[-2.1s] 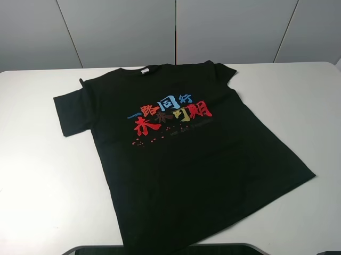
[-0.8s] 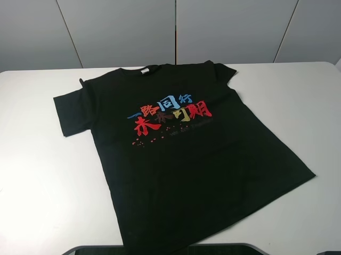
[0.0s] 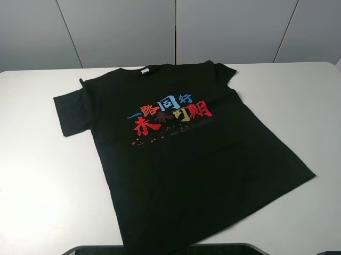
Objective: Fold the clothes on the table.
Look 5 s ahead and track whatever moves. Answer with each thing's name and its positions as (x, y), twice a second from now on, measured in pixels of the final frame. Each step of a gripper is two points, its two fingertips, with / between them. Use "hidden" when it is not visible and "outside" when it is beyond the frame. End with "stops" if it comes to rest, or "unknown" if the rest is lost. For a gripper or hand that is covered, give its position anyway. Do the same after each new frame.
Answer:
left gripper: outside outside outside (77, 126)/(80, 119) (88, 138)/(92, 128) (105, 150)/(109, 135) (105, 158)/(109, 142) (106, 156)/(110, 144) (107, 152)/(109, 148) (106, 152)/(108, 149) (103, 154)/(106, 151)
right gripper: outside outside (326, 13)/(328, 19) (271, 40)/(274, 46) (241, 69)/(244, 75) (237, 79)/(240, 87) (235, 79)/(238, 87) (235, 79)/(238, 87) (235, 80)/(237, 88) (232, 85)/(234, 94) (228, 93)/(229, 102)

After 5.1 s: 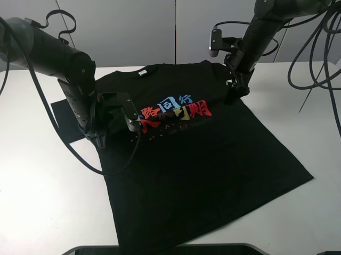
black printed T-shirt: (175, 149) (175, 149) (175, 149) (175, 147) (175, 145) (179, 132) (174, 98) (177, 57) (179, 35) (176, 47) (176, 72)
left gripper: (103, 155)/(105, 152) (103, 155)/(105, 152) (103, 155)/(105, 153) (102, 156)/(104, 153) (102, 156)/(104, 153) (109, 127)/(111, 124) (106, 75)/(110, 72) (109, 38)/(113, 36) (110, 18)/(114, 16) (103, 31)/(107, 28) (92, 67)/(97, 64)
right gripper: (227, 95)/(228, 104) (223, 97)/(223, 107) (221, 99)/(221, 109) (221, 100)/(221, 108) (221, 100)/(222, 104) (226, 80)/(228, 82) (227, 52)/(231, 54) (232, 23)/(236, 26) (239, 8)/(242, 10) (241, 21)/(245, 23) (244, 53)/(249, 55)

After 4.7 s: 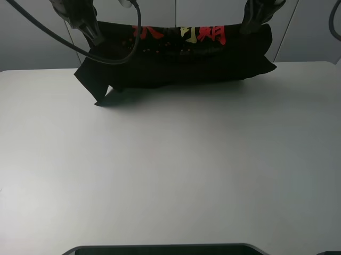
black printed T-shirt: (175, 57) (178, 83) (181, 106) (177, 103) (173, 107) (177, 108) (178, 110) stops
left gripper: (99, 45)/(103, 41) (87, 84)/(92, 81) (84, 108)/(89, 105) (95, 95)/(98, 91) (99, 87)/(102, 83) (101, 87)/(106, 84) (78, 85)/(98, 87) (76, 89)/(102, 92) (85, 116)/(109, 117) stops
right gripper: (241, 32)/(246, 34) (247, 70)/(251, 72) (251, 98)/(256, 101) (240, 84)/(244, 88) (226, 88)/(229, 93) (224, 90)/(230, 93) (223, 93)/(247, 91) (223, 93)/(258, 91) (225, 99)/(260, 96) (227, 109)/(261, 106) (237, 114)/(272, 113)

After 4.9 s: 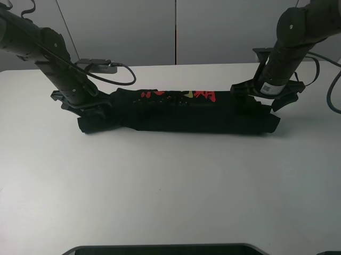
black printed T-shirt: (178, 112) (178, 112) (179, 112) (181, 112) (184, 110) (210, 106) (194, 102) (176, 100) (161, 105) (150, 109) (142, 111)
left gripper: (86, 117)/(107, 118) (85, 117)/(107, 119) (85, 117)/(106, 119) (84, 117)/(106, 119) (83, 115)/(106, 117) (68, 110)/(93, 112) stops
right gripper: (238, 113)/(274, 112) (236, 118)/(268, 117) (238, 121)/(259, 122) (243, 122)/(250, 123) (249, 113)/(255, 114) (270, 92)/(276, 93) (225, 76)/(230, 79) (192, 64)/(196, 67) (160, 77)/(164, 80) (140, 91)/(144, 94) (122, 93)/(139, 100)

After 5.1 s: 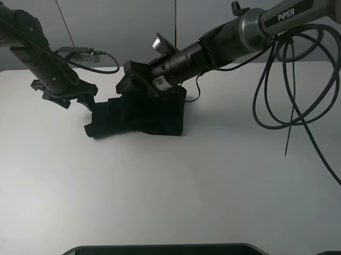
left gripper: (68, 109)/(93, 112) (66, 100)/(93, 102) (74, 88)/(100, 89) (83, 78)/(108, 79) (69, 79)/(95, 81) (27, 86)/(58, 85) outside outside outside outside outside
right gripper: (117, 92)/(140, 101) (138, 90)/(163, 99) (158, 91)/(184, 99) (182, 88)/(210, 93) (210, 72)/(246, 68) (258, 66)/(302, 69) (315, 102)/(338, 113) outside outside outside outside

